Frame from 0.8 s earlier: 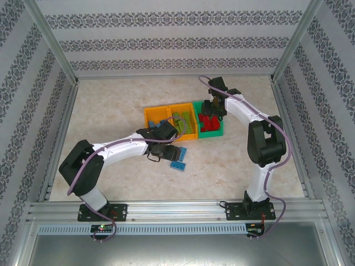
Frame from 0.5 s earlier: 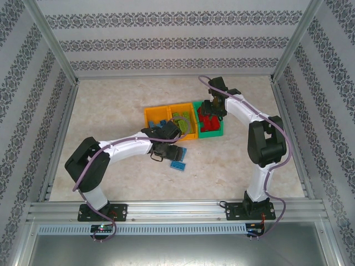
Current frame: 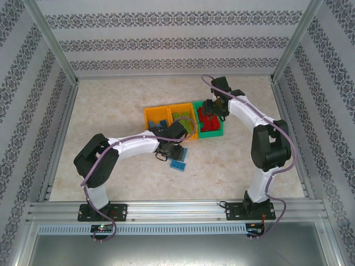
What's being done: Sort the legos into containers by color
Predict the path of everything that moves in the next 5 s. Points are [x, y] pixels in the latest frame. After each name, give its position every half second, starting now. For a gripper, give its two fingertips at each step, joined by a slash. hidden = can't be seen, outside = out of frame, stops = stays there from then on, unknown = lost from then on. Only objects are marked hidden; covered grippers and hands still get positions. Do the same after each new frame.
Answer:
robot's left gripper: [172, 154]/[179, 156] [164, 158]/[169, 159] [155, 160]/[163, 163] [158, 162]/[165, 164] [161, 162]/[168, 164] [160, 160]/[169, 163] [162, 162]/[166, 163] [161, 135]/[166, 136] [153, 118]/[158, 118] [147, 118]/[162, 117] [131, 138]/[148, 137]
robot's right gripper: [206, 111]/[217, 112] [207, 112]/[218, 113] [206, 113]/[218, 114] [207, 113]/[219, 114] [207, 114]/[219, 116] [208, 114]/[220, 116] [208, 114]/[220, 115] [206, 113]/[219, 114] [184, 160]/[195, 150] [175, 175]/[184, 164] [176, 174]/[182, 165]

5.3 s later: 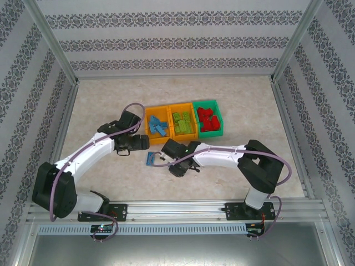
blue lego brick: [150, 158] [150, 158] [150, 158] [149, 158] [150, 154] hidden [156, 122] [156, 129] [155, 131] stops
robot's left gripper: [128, 146]/[145, 145] [132, 156]/[149, 156] [142, 159]/[156, 159] [145, 160]/[152, 160] [148, 155]/[154, 154] [153, 122]/[159, 122] [153, 116]/[163, 116] [141, 117]/[160, 115] [117, 130]/[137, 126] [107, 140]/[127, 134] [95, 140]/[116, 134]
robot's right gripper: [176, 171]/[179, 166] [171, 138]/[174, 136] [163, 122]/[166, 121] [161, 120]/[171, 119] [173, 122]/[185, 121] [180, 147]/[194, 146] [178, 155]/[191, 156] [182, 157]/[186, 157] [166, 136]/[170, 135] [153, 118]/[164, 119] [198, 121]/[218, 118]

